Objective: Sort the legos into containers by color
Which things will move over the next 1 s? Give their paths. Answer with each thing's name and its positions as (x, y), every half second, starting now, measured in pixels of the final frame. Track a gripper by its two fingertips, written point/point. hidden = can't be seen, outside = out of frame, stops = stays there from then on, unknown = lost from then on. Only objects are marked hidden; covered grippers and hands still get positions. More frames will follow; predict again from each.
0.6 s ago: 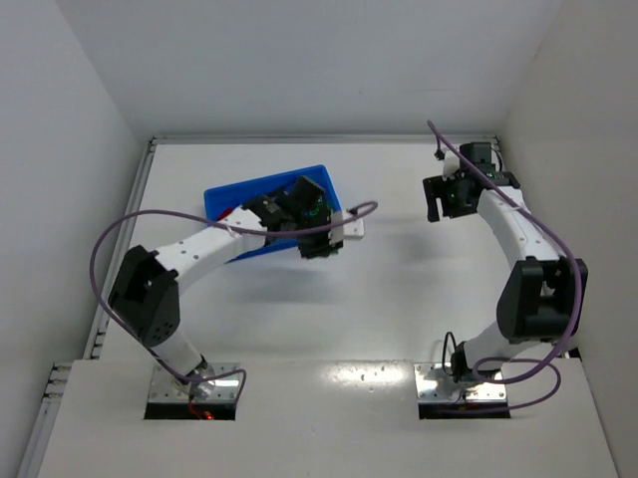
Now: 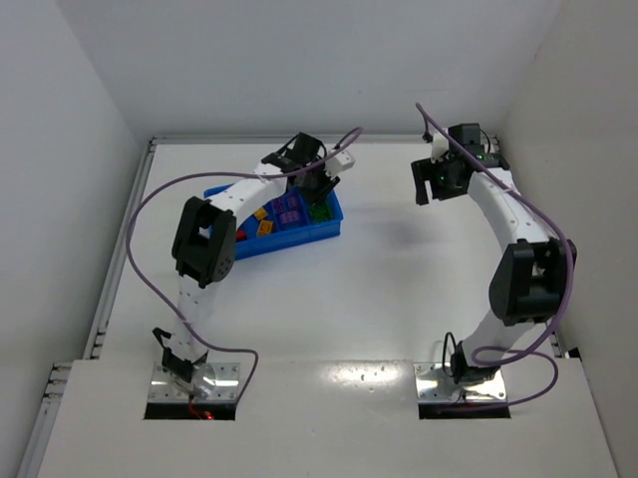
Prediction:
robot's left gripper: (319, 194)/(324, 202) (310, 182)/(330, 202) (242, 128)/(275, 139)
robot's right gripper: (419, 201)/(445, 194) (415, 202)/(442, 194) (391, 179)/(418, 172)

